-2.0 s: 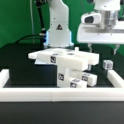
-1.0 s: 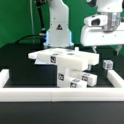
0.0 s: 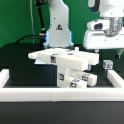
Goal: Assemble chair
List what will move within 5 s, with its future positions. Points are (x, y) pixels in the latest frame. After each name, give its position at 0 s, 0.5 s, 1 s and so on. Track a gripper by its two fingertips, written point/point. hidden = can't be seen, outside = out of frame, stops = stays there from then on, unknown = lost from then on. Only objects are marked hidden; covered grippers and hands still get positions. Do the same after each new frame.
white cube nut with markers: (108, 65) (108, 65) (108, 65) (108, 64) (107, 61) (104, 53) (101, 49) (90, 43) (87, 43) (81, 41) (79, 41)
gripper: (101, 60)/(116, 59) (101, 63)/(116, 62) (101, 64)/(115, 64) (105, 65)/(111, 65) (103, 58)/(110, 58) (99, 49)/(106, 49) (95, 48)/(102, 48) (86, 43)/(93, 42) (81, 43)/(88, 42) (76, 41)/(83, 40) (74, 42)/(81, 40)

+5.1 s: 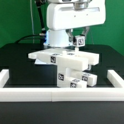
white cube nut with markers: (79, 41) (79, 42) (78, 43) (78, 43) (77, 45) stops
gripper: (74, 42)/(81, 40) (74, 43)/(81, 41) (73, 43)/(80, 42) (73, 44)/(80, 42) (72, 46)/(80, 44) (72, 46)/(80, 44) (72, 46)/(80, 44) (72, 46)/(80, 45) (72, 45)/(81, 45) (73, 45)/(81, 46) (74, 45)/(81, 46)

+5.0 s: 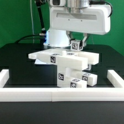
gripper: (74, 45)/(81, 46) (76, 44)/(82, 46) (72, 44)/(87, 47) (70, 45)/(89, 46) (69, 46)/(89, 45) (69, 47)/(86, 44) (74, 46)/(82, 45) (74, 46)/(82, 45) (74, 45)/(83, 45) (75, 45)/(83, 46) (76, 44)/(84, 46)

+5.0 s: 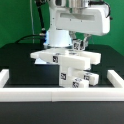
gripper: (76, 44)/(84, 46) (72, 44)/(90, 46) (71, 45)/(90, 45) (70, 46)/(89, 44) (73, 47)/(85, 44) (76, 46)/(83, 45) (75, 46)/(83, 45) (75, 45)/(84, 45) (76, 45)/(84, 46) (77, 45)/(84, 46) (78, 44)/(85, 47)

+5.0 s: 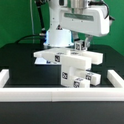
white cube nut with markers: (81, 46) (81, 46) (81, 46) (81, 46) (81, 46) (82, 46) (82, 46) (82, 46) (84, 46) stops
gripper: (78, 44)/(85, 47) (75, 44)/(91, 47) (74, 45)/(93, 46) (73, 46)/(93, 45) (73, 46)/(91, 44) (78, 46)/(86, 45) (78, 45)/(87, 45) (79, 45)/(87, 46) (81, 45)/(87, 46) (77, 44)/(93, 47) (75, 46)/(94, 46)

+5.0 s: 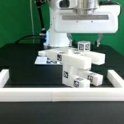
gripper: (75, 46)/(94, 46) (74, 47)/(93, 46) (75, 47)/(91, 45) (79, 47)/(87, 46) (79, 46)/(88, 46) (80, 46)/(88, 47) (81, 46)/(88, 47) (83, 46)/(88, 48) (82, 45)/(96, 48) (81, 46)/(99, 47) (79, 47)/(99, 46)

